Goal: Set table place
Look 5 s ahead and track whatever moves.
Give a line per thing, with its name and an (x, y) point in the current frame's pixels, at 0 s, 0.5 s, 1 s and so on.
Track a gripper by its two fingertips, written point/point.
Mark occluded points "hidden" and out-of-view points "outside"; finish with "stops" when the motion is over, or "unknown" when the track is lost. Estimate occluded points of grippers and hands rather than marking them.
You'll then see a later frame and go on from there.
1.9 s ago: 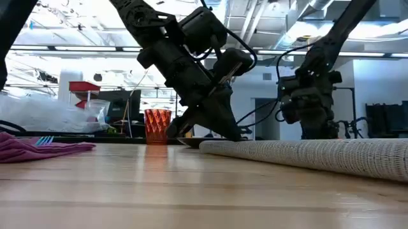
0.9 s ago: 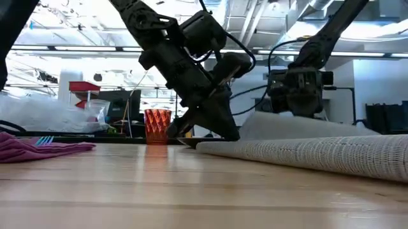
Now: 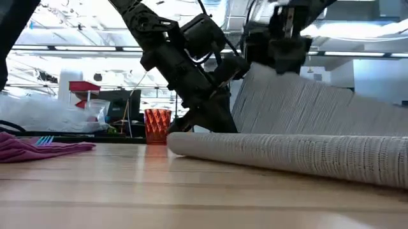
beige woven placemat: (306, 133) (299, 106) (289, 92) (288, 114) (296, 155) (296, 155) (296, 155) (296, 155) (295, 158) (299, 158) (296, 162)
left gripper: (234, 142)/(240, 139) outside outside outside (127, 13)/(133, 11) (145, 58)/(151, 55) (185, 106)/(191, 103) (129, 132)/(200, 112) (137, 146)/(150, 145) (158, 135)/(164, 134) (154, 123)/(159, 122)
right gripper: (288, 74)/(289, 79) outside outside outside (214, 33)/(212, 62) (288, 114)/(273, 115) (320, 142)/(298, 140) (320, 144)/(298, 141) (304, 137)/(288, 135) (282, 114)/(270, 122) (281, 77)/(276, 95)

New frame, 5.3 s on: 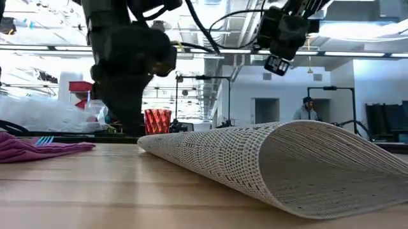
beige woven placemat: (296, 163) (296, 164) (296, 165) (295, 164) (295, 163) (295, 164) (290, 167) (286, 169) (284, 169) (285, 170) (271, 169)
left gripper: (133, 137)/(140, 135) (152, 137)/(159, 134) (157, 137)/(164, 135) (159, 137)/(165, 135) (163, 136)/(169, 134) (170, 135)/(177, 132) (178, 132)/(185, 129) (183, 129)/(190, 127) (186, 128)/(192, 125) (192, 123)/(198, 120) (196, 115)/(203, 112)
right gripper: (285, 60)/(275, 74) (279, 91)/(285, 96) (271, 117)/(285, 116) (266, 137)/(282, 133) (265, 138)/(274, 138) (259, 138)/(267, 139) (249, 137)/(256, 138) (241, 135)/(247, 137) (237, 134)/(243, 136) (235, 132)/(242, 134) (227, 113)/(232, 118)

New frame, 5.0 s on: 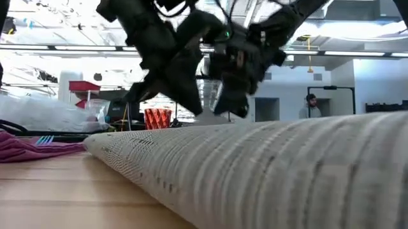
beige woven placemat: (271, 169) (271, 156) (280, 167) (280, 168) (285, 168) (296, 165) (309, 159) (316, 149) (316, 150) (315, 150) (306, 150)
left gripper: (196, 115)/(203, 112) outside (148, 26)/(154, 24) (122, 63)/(131, 60) (115, 97)/(125, 94) (138, 124)/(145, 122) (126, 138)/(134, 136) (136, 137)/(143, 135) (173, 125)/(179, 122) (203, 114)/(208, 111) (209, 112)/(214, 110)
right gripper: (227, 113)/(232, 118) (215, 64)/(220, 76) (220, 37)/(209, 69) (247, 96)/(249, 107) (266, 134)/(275, 133) (274, 141)/(282, 141) (286, 143)/(294, 142) (292, 141)/(300, 140) (344, 145)/(353, 144) (385, 148)/(396, 147) (382, 148)/(395, 147)

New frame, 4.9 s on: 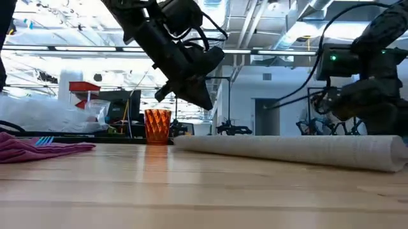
beige woven placemat: (306, 149) (304, 150) (302, 151) (300, 152) (293, 151) (306, 155) (312, 153) (318, 152) (323, 151) stops
left gripper: (208, 110)/(212, 107) (215, 122)/(221, 119) (221, 133)/(229, 130) (228, 144)/(237, 141) (223, 144)/(233, 141) (229, 148)/(241, 144) (223, 151)/(234, 148) (217, 154)/(227, 151) (216, 156)/(225, 153) (221, 156)/(230, 153) (223, 156)/(232, 153)
right gripper: (382, 148)/(395, 147) (379, 147)/(392, 147) (376, 147)/(389, 147) (373, 147)/(386, 146) (360, 143)/(376, 140) (339, 142)/(351, 141) (345, 142)/(357, 141) (350, 141)/(363, 140) (363, 142)/(376, 141) (387, 145)/(398, 143) outside

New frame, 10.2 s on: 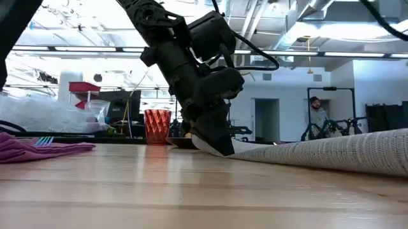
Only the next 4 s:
beige woven placemat: (325, 152) (325, 153) (325, 153) (326, 139) (327, 125) (328, 111) (292, 102) (240, 104) (219, 123)
left gripper: (225, 156)/(235, 153) (226, 156)/(235, 153) (226, 156)/(235, 153) outside outside outside (191, 14)/(195, 11) (214, 46)/(223, 43) (251, 69)/(263, 66)
right gripper: outside outside outside outside outside (368, 67)/(366, 60) (331, 54)/(328, 49) (357, 34)/(355, 31) (381, 11)/(378, 8)

